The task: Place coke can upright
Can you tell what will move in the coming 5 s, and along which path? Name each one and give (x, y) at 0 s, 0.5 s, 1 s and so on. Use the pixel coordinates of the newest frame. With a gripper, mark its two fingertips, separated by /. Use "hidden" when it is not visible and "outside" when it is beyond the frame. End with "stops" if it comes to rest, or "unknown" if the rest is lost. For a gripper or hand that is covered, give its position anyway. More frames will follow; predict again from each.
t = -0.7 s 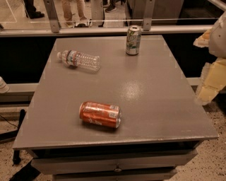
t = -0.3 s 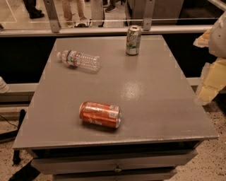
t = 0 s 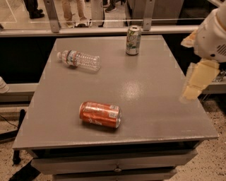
red coke can: (100, 115) (100, 115) (100, 115) (100, 115) (100, 115) (100, 115) (100, 115) (101, 113) (104, 102) (108, 91) (111, 82)
robot gripper: (184, 100)/(182, 43) (152, 97)/(154, 43) (124, 101)/(134, 47) (103, 109)/(120, 56) (93, 119)/(112, 66) (85, 128)/(104, 75) (85, 127)/(99, 90) (88, 120)/(97, 99) (91, 109)/(100, 89) (95, 95)/(105, 76) (99, 83)/(109, 65)

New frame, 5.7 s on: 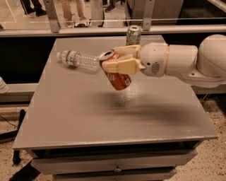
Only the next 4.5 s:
red coke can: (115, 70) (118, 73) (119, 79) (119, 84) (120, 87) (120, 87) (124, 88) stops
robot gripper: (104, 66)/(114, 50) (109, 70)/(118, 53) (111, 76)/(119, 59) (111, 82)/(120, 65) (112, 86)/(121, 68) (113, 86)/(123, 68) (116, 91)/(128, 69) (122, 102)/(137, 70) (132, 108)/(146, 71) (140, 109)/(154, 71)

